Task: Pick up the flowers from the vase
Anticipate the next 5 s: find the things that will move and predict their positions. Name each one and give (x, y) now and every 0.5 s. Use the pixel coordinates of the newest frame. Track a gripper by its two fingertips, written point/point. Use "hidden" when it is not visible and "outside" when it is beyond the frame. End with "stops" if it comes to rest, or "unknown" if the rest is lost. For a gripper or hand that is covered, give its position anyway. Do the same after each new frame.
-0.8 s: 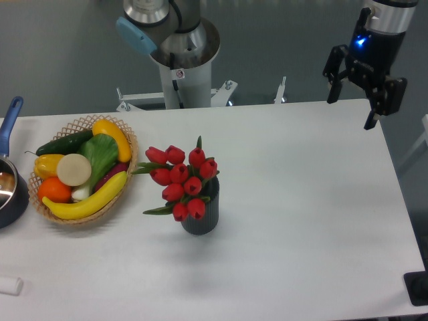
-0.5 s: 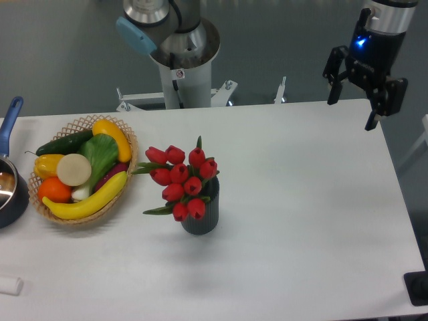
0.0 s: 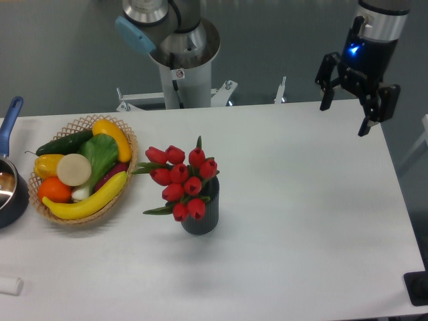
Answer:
gripper: (358, 133)/(323, 109) (350, 144)/(310, 123) (329, 155)/(287, 134) (314, 171)/(272, 152) (302, 178)/(259, 160) (289, 182)/(249, 162) (274, 179)/(236, 158) (242, 170)/(210, 147) (221, 176)/(192, 151) (216, 182)/(188, 156) (203, 196)/(176, 168)

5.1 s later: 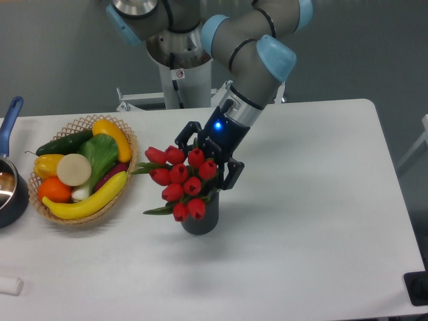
red tulip bouquet: (182, 182) (180, 182) (177, 181) (176, 180) (181, 175) (182, 160) (177, 140) (192, 121) (209, 102) (272, 109) (324, 133)
gripper: (203, 196)/(176, 169) (198, 195)/(179, 176) (194, 194)/(179, 179) (194, 193)/(180, 180) (196, 192)/(182, 179) (200, 182)/(183, 169) (192, 162)/(174, 149) (194, 141)/(174, 128) (217, 125)/(194, 113) (276, 127)/(252, 115) (328, 158)/(303, 146)

